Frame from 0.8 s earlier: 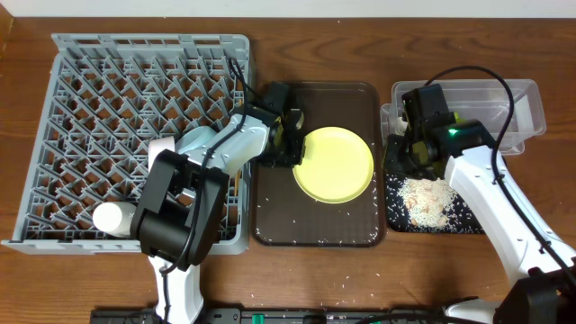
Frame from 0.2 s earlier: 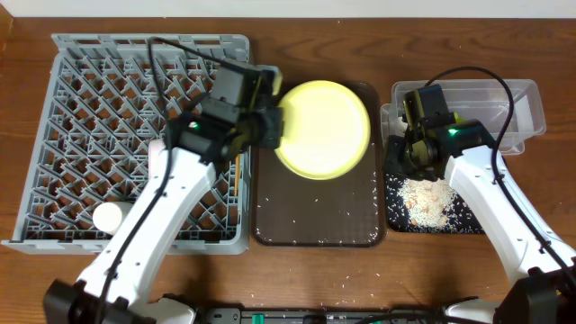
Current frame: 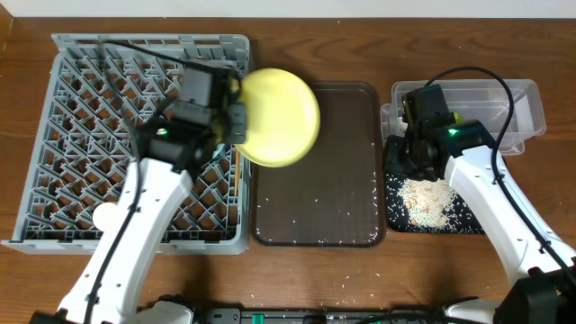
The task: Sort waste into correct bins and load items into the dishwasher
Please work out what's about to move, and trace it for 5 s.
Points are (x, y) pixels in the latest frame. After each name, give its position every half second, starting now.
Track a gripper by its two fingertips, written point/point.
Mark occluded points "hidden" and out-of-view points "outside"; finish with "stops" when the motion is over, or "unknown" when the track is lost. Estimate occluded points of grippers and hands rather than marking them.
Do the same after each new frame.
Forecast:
yellow plate: (275, 117) (219, 105) (219, 116) (209, 110) (205, 104) (197, 95) (206, 98) (216, 99) (216, 92) (221, 87) (223, 86)
robot's left gripper: (231, 111)/(233, 111) (172, 102)/(173, 102) (162, 102)/(164, 102) (145, 107)/(170, 103) (166, 120)/(179, 107) (141, 95)/(142, 94) (171, 82)/(173, 82) (183, 90)/(226, 95) (184, 102)/(202, 98) (196, 89)/(218, 88) (162, 140)/(209, 137)
robot's right gripper: (390, 164)/(400, 166) (390, 164)/(400, 166) (390, 164)/(399, 166) (389, 164)/(400, 167) (386, 163)/(399, 166) (385, 163)/(399, 166) (385, 162)/(399, 165) (384, 153)/(410, 158) (392, 146)/(425, 152) (391, 145)/(425, 151) (377, 153)/(411, 151)

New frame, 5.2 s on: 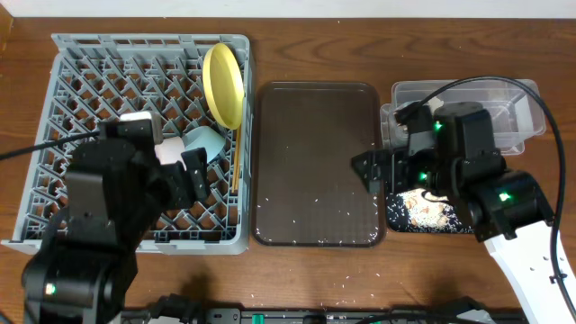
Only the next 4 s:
robot's left gripper: (152, 154)/(203, 151) (151, 155)/(203, 152) (152, 155)/(204, 153) (152, 155)/(204, 153) (151, 156)/(203, 154) (129, 167)/(181, 164) (157, 185)/(201, 184) stops
robot's right gripper: (351, 163)/(393, 154) (358, 174)/(399, 134) (375, 212)/(416, 179) stops

